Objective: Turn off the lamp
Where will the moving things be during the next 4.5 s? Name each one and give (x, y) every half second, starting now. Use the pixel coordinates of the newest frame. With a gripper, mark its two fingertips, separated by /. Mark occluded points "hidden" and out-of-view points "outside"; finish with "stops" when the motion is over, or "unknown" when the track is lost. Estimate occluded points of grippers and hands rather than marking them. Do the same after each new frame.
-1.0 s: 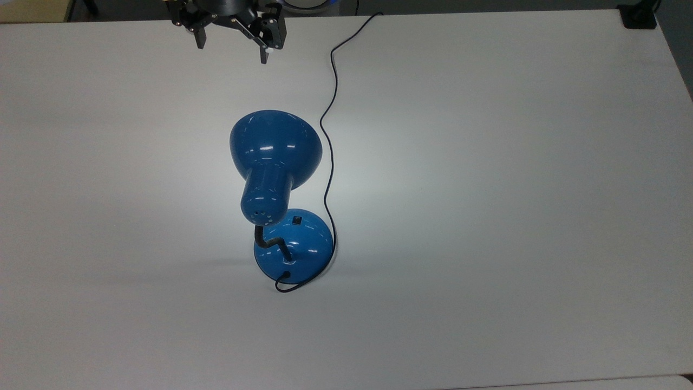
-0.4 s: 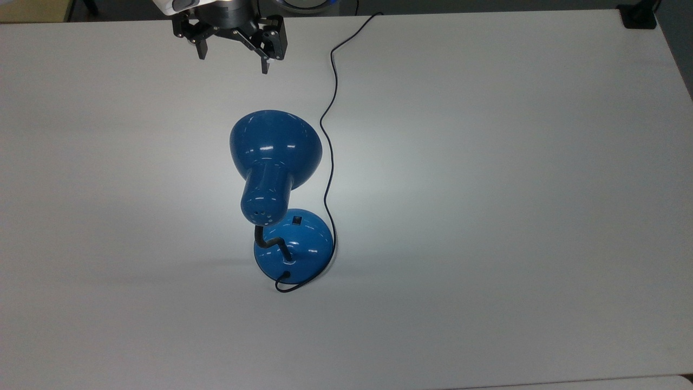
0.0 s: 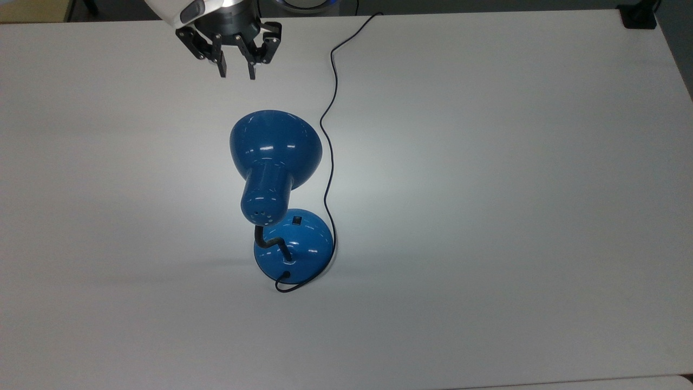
black robot gripper: (223, 77)/(252, 79) (263, 151)/(269, 151) (283, 192)/(288, 192) (299, 215)/(304, 215) (304, 223)/(308, 223) (302, 223)/(307, 223) (300, 221)/(305, 221) (299, 205)/(303, 205) (274, 128)/(293, 131) (251, 65)/(285, 70)

